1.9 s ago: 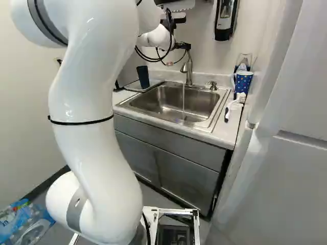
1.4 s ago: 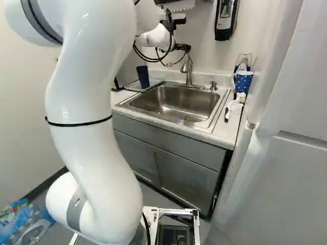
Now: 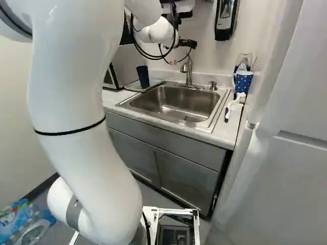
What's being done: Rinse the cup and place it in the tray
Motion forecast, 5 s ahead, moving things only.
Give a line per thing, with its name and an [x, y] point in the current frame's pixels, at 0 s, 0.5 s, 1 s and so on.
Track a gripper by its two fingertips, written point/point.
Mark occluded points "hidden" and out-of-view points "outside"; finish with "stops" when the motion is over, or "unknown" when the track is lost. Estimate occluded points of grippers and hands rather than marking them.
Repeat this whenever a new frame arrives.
metal faucet handle: [189, 57] [189, 57] [189, 57] [189, 57] [189, 57] [189, 57] [190, 57] [197, 55] [205, 54] [203, 53] [192, 53]
black two-finger gripper: [171, 44]/[196, 47] [170, 54]/[197, 55] [170, 67]/[195, 69] [166, 79]/[193, 82] [164, 86]/[190, 89] stops

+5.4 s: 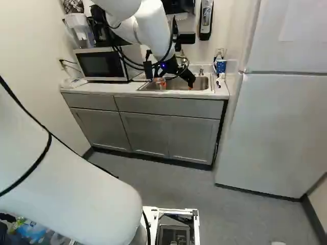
metal faucet handle: [182, 53] hidden hidden hidden hidden hidden [174, 53] stops
black two-finger gripper: [164, 87]/[190, 90] [164, 87]/[190, 90] [164, 87]/[190, 90] [162, 89]/[188, 92] [161, 91]/[187, 94] [158, 94]/[184, 97] [154, 99]/[179, 102] [149, 104]/[174, 107] [145, 109]/[169, 112] [142, 112]/[165, 115] [140, 113]/[163, 116]

